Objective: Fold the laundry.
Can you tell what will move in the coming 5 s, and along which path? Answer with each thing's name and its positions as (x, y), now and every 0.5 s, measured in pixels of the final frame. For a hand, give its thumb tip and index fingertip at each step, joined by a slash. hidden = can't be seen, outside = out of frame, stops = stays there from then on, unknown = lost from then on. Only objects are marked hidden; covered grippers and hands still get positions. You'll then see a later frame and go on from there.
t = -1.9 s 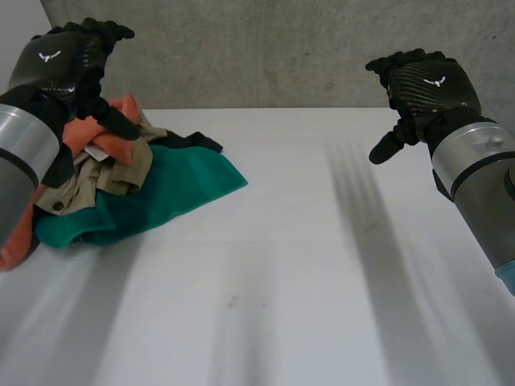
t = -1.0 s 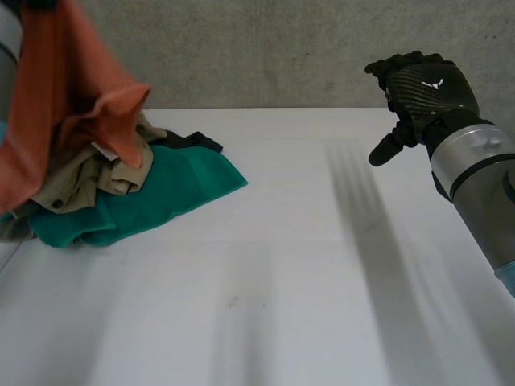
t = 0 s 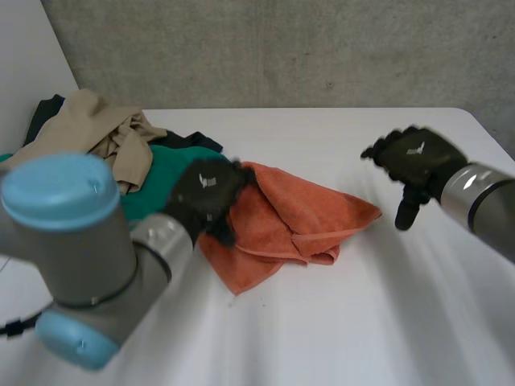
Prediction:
orange towel: (278, 221) (272, 220) (318, 169) (298, 212) (294, 223) (286, 222) (288, 216) (319, 224) (331, 112) (318, 125) (323, 191)
left robot hand: (231, 243)/(252, 175) (241, 253)/(260, 221) (213, 117)/(212, 92) (219, 144)/(207, 105) (212, 278)/(238, 208) (225, 297)/(249, 244) (232, 252)/(252, 216) (202, 236)/(216, 208) outside (182, 177)/(194, 149) (176, 170)/(185, 142)
right robot hand: (402, 227)/(363, 155) (360, 236)/(338, 203) (430, 96)/(418, 74) (389, 159)/(380, 134) (382, 199)/(373, 173) (377, 228)/(367, 201) (380, 230)/(369, 204) (405, 208)/(390, 182) outside (389, 225)/(373, 195) (419, 237)/(402, 196)

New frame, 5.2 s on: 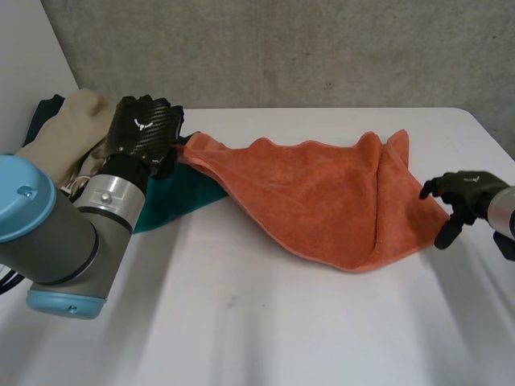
orange towel: (332, 195) (328, 190) (326, 185) (315, 169) (323, 226) (328, 223) (327, 220) (362, 224) (327, 225) (303, 225) (295, 228)
left robot hand: (171, 165)/(179, 138) (166, 145)/(172, 119) (163, 143)/(169, 119) (146, 142)/(150, 121) (132, 239)/(145, 214) (162, 189)/(175, 157) (165, 186)/(184, 118) (164, 199)/(182, 126) (164, 207)/(183, 136) (179, 211)/(201, 138) (192, 203)/(211, 124)
right robot hand: (439, 245)/(422, 196) (437, 249)/(413, 212) (435, 228)/(419, 201) (491, 155)/(478, 135) outside (484, 210)/(465, 177) (481, 229)/(456, 170) outside outside (299, 208)/(277, 205) (343, 251)/(314, 212)

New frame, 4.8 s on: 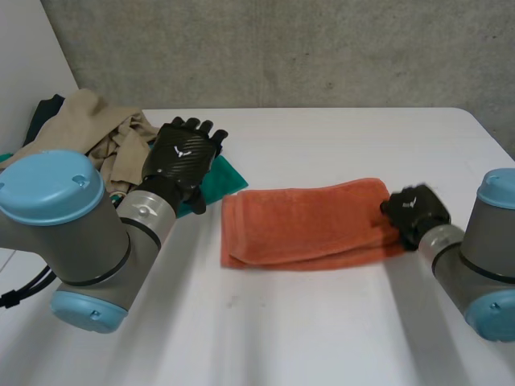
orange towel: (312, 227) (270, 230) (270, 231) (267, 231) (266, 232) (370, 161) (472, 157) (475, 159) stops
khaki shorts: (80, 154) (80, 154) (80, 154) (80, 154) (80, 154) (80, 154) (80, 154) (80, 154) (83, 153) (109, 158) (209, 191)
left robot hand: (200, 211)/(225, 133) (179, 191)/(191, 109) (250, 231)/(272, 158) (250, 201)/(286, 125) (277, 210)/(328, 132) (278, 195)/(333, 111) (287, 195)/(343, 109) (218, 139)/(250, 47) (140, 119)/(157, 47) (89, 148)/(105, 115) (197, 154)/(219, 89)
right robot hand: (405, 244)/(385, 211) (249, 261)/(208, 214) (310, 243)/(291, 178) (327, 260)/(312, 195) (300, 266)/(291, 221) (404, 161)/(405, 133) (491, 167)/(513, 129) (462, 160)/(462, 100) (435, 183)/(415, 113) (416, 237)/(383, 170) (420, 229)/(392, 159)

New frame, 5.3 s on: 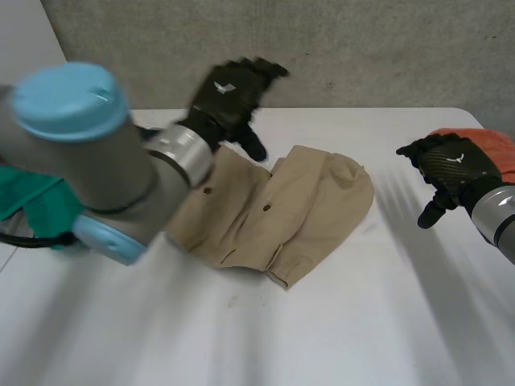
khaki shorts: (270, 211) (270, 211) (277, 214) (287, 218) (274, 208) (264, 203) (271, 208) (280, 215) (266, 210) (282, 210) (304, 216)
left robot hand: (262, 158)/(287, 73) (171, 224)/(197, 168) (207, 210)/(222, 173) (273, 227)/(281, 199) (222, 173)/(222, 148) (195, 163)/(193, 140) (231, 194)/(230, 170) (263, 201)/(261, 176) (204, 161)/(200, 139) (234, 198)/(236, 172) (274, 239)/(285, 192)
right robot hand: (422, 224)/(398, 152) (323, 282)/(291, 211) (353, 209)/(332, 162) (374, 175)/(356, 130) (329, 268)/(315, 205) (317, 250)/(306, 212) (342, 203)/(331, 170) (347, 225)/(341, 167) (308, 259)/(306, 216) (342, 187)/(336, 163) (372, 146)/(363, 102)

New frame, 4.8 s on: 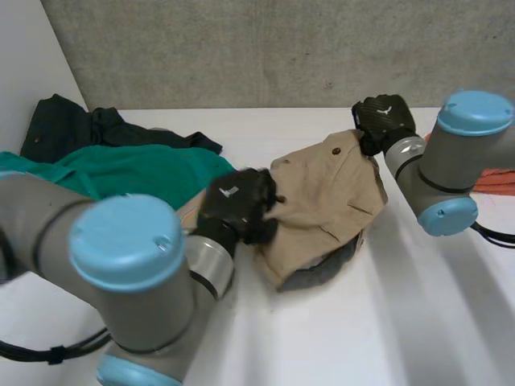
khaki shorts: (299, 209) (310, 226) (308, 226) (302, 173) (279, 121) (263, 178) (276, 212) (283, 232) (285, 233) (286, 233) (290, 231)
left robot hand: (274, 228)/(282, 199) (275, 256)/(290, 182) (188, 244)/(209, 190) (177, 148)/(185, 126) (99, 20)/(105, 2) (56, 53)/(66, 31) (137, 156)/(150, 107) (194, 306)/(215, 246) (196, 318)/(215, 280) (201, 356)/(226, 304) (195, 347)/(216, 304)
right robot hand: (366, 151)/(358, 129) (381, 139)/(369, 63) (303, 308)/(295, 228) (349, 199)/(343, 168) (414, 47)/(409, 16) outside outside (415, 263)/(373, 208) (411, 271)/(384, 240) (410, 288)/(383, 252) (418, 284)/(393, 256)

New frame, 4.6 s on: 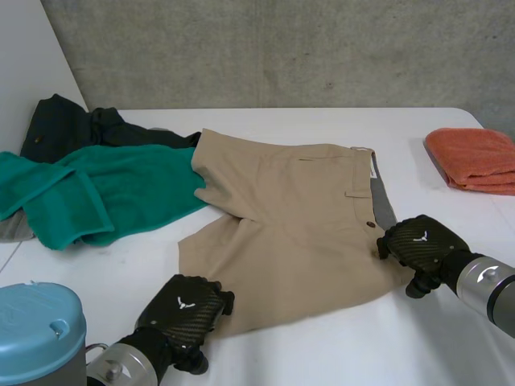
khaki shorts: (286, 233) (291, 231) (302, 245) (302, 234) (296, 216) (296, 216) (296, 215) (298, 209) (299, 206) (312, 210) (331, 216)
left robot hand: (202, 368)/(229, 310) (193, 342)/(212, 302) (196, 322)/(214, 292) (210, 222)/(227, 191) (214, 163)/(229, 133) (216, 165)/(231, 137) (218, 164)/(233, 138) (220, 160)/(237, 119) (215, 162)/(236, 101) (210, 177)/(233, 103) (214, 192)/(237, 113)
right robot hand: (410, 293)/(382, 255) (419, 282)/(396, 256) (442, 277)/(419, 259) (426, 218)/(408, 190) (388, 197)/(371, 153) (375, 205)/(358, 158) (372, 198)/(358, 155) (375, 184)/(368, 136) (393, 196)/(383, 143) (433, 221)/(416, 180) (426, 208)/(415, 200)

